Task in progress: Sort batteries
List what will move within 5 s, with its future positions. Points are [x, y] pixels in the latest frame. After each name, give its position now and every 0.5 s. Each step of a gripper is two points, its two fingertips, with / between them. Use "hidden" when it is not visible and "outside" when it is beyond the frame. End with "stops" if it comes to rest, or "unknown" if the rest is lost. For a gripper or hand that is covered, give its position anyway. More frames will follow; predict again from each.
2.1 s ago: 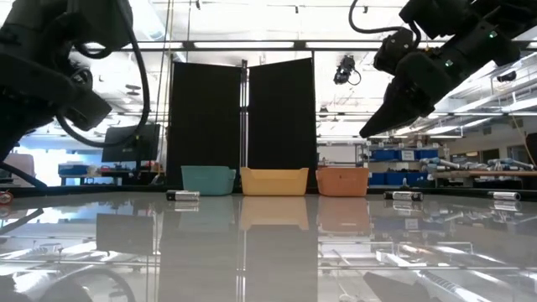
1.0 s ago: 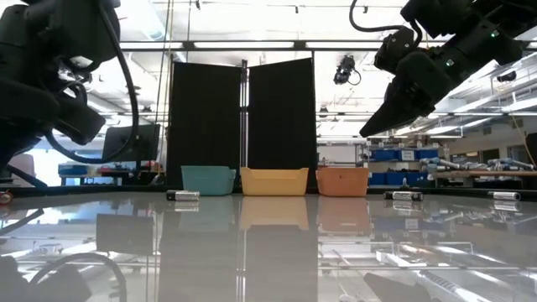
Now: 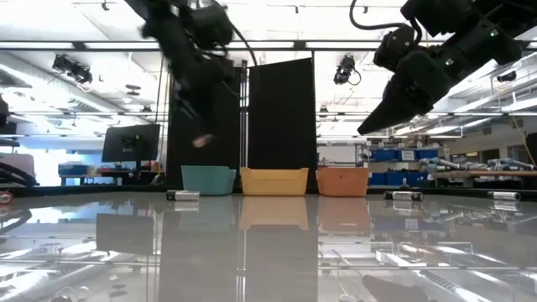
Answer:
silver and black battery: [408, 195] [408, 195] [408, 195] [408, 195] [408, 195] [408, 195] [408, 195] [406, 194] [383, 165] [339, 56] [343, 29]
robot's left gripper: [213, 134]/[215, 134] [271, 160]/[271, 160] [269, 179]/[270, 179] [272, 171]/[274, 171] [274, 142]/[275, 142] [240, 105]/[241, 104] [230, 98]/[230, 97] [230, 98]/[230, 96] [234, 78]/[234, 76] [261, 43]/[260, 38] [326, 22]/[324, 8]
robot's right gripper: [361, 131]/[361, 132] [359, 129]/[359, 130] [360, 129]/[359, 130] [360, 129]/[359, 130] [374, 146]/[374, 146] [404, 152]/[405, 152] [416, 187]/[421, 186] [414, 199]/[419, 199] [387, 178]/[388, 178] [343, 49]/[343, 53] [345, 36]/[345, 40]

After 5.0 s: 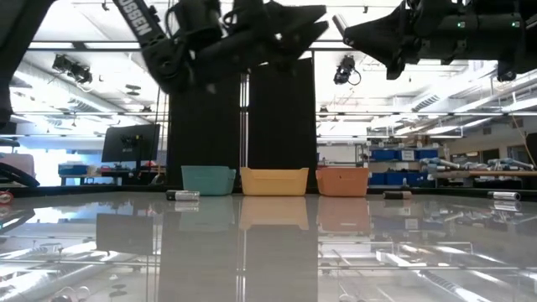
silver and black battery: [343, 29] [343, 28] [345, 27] [336, 21] [295, 55] [239, 113] [216, 152] hidden hidden hidden hidden
robot's left gripper: [326, 22]/[324, 8] [344, 22]/[342, 7] [351, 14]/[350, 7] [341, 7]/[340, 3] [309, 23]/[309, 20] [239, 118]/[240, 118] [211, 162]/[212, 161] [208, 169]/[212, 169] stops
robot's right gripper: [345, 36]/[345, 40] [346, 34]/[345, 38] [346, 34]/[345, 38] [342, 27]/[341, 33] [333, 69]/[336, 75] [344, 129]/[344, 129] [340, 156]/[340, 156] stops

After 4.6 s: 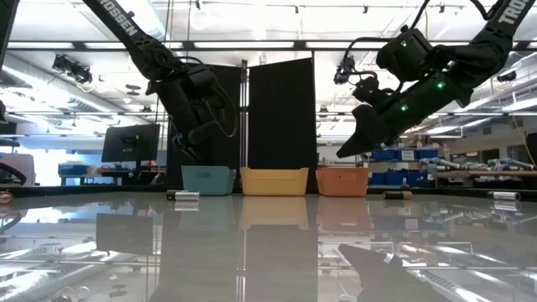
robot's left gripper: [209, 169]/[213, 169] [209, 169]/[213, 169] [219, 161]/[222, 161] [231, 133]/[234, 133] [245, 123]/[248, 122] [269, 98]/[268, 96] [255, 116]/[255, 116] [256, 114]/[255, 114] [255, 116]/[255, 116] stops
robot's right gripper: [338, 155]/[339, 155] [338, 155]/[339, 155] [338, 155]/[339, 155] [338, 154]/[339, 154] [338, 154]/[339, 154] [338, 154]/[339, 154] [322, 122]/[323, 122] [327, 116]/[327, 116] [452, 127]/[453, 128] outside outside

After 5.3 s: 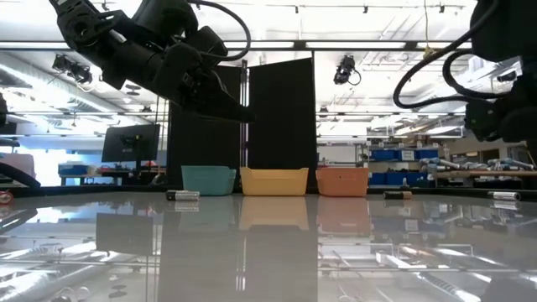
robot's left gripper: [254, 118]/[254, 118] [259, 108]/[259, 108] [263, 96]/[263, 96] [251, 96]/[251, 96] [251, 97]/[250, 97] [251, 97]/[250, 97] [250, 99]/[250, 99] [251, 98]/[250, 97] [251, 97]/[250, 97] [250, 99]/[250, 99] [250, 102]/[249, 101]
robot's right gripper: outside [520, 194]/[521, 194] [327, 132]/[329, 133] [277, 147]/[279, 146] [282, 172]/[283, 171] [289, 170]/[290, 170] [315, 142]/[315, 142] [448, 153]/[448, 153] [486, 173]/[487, 173] [498, 179]/[498, 179] [496, 189]/[496, 189]

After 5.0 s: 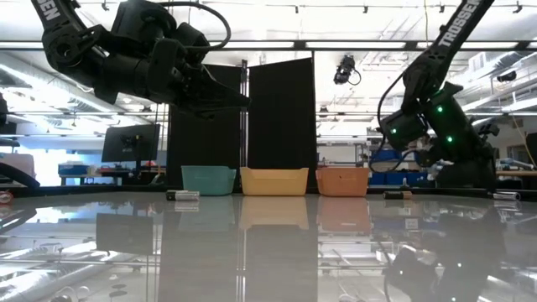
robot's left gripper: [250, 102]/[249, 101] [249, 102]/[249, 101] [249, 102]/[249, 102] [249, 103]/[249, 102] [249, 103]/[249, 102] [249, 103]/[249, 102] [249, 103]/[249, 102] [249, 103]/[249, 102] [250, 102]/[249, 101] [253, 91]/[252, 90] [254, 85]/[254, 84]
robot's right gripper: [496, 189]/[496, 189] [490, 188]/[491, 187] [481, 183]/[487, 179] [482, 200]/[489, 196] [482, 189]/[484, 188] [495, 189]/[492, 186] [493, 192]/[490, 190] [498, 192]/[494, 190] [510, 197]/[507, 196] [457, 172]/[457, 172] [467, 147]/[466, 148]

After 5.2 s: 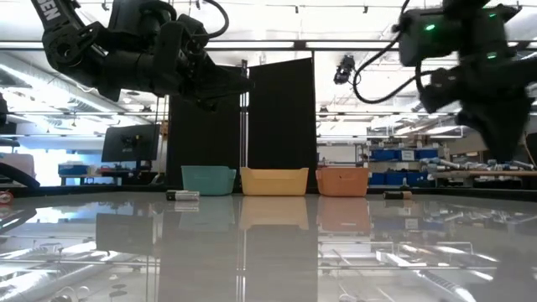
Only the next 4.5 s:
silver and black battery: hidden hidden [499, 196] [386, 144] [294, 70] [284, 48] [284, 44] [284, 40] [285, 37] [290, 37]
robot's left gripper: [254, 85]/[253, 84] [254, 86]/[253, 85] [253, 88]/[253, 87] [256, 73]/[256, 72] [260, 58]/[259, 54] [269, 50]/[265, 36] [279, 50]/[277, 36] [295, 55]/[294, 40] [295, 48]/[295, 43] [299, 50]/[299, 46]
robot's right gripper: [513, 158]/[506, 161] outside outside [350, 135]/[348, 135] [288, 62]/[288, 64] [284, 42]/[285, 45] [284, 35]/[284, 38] [284, 32]/[285, 35] [284, 30]/[285, 34] [294, 16]/[298, 29]

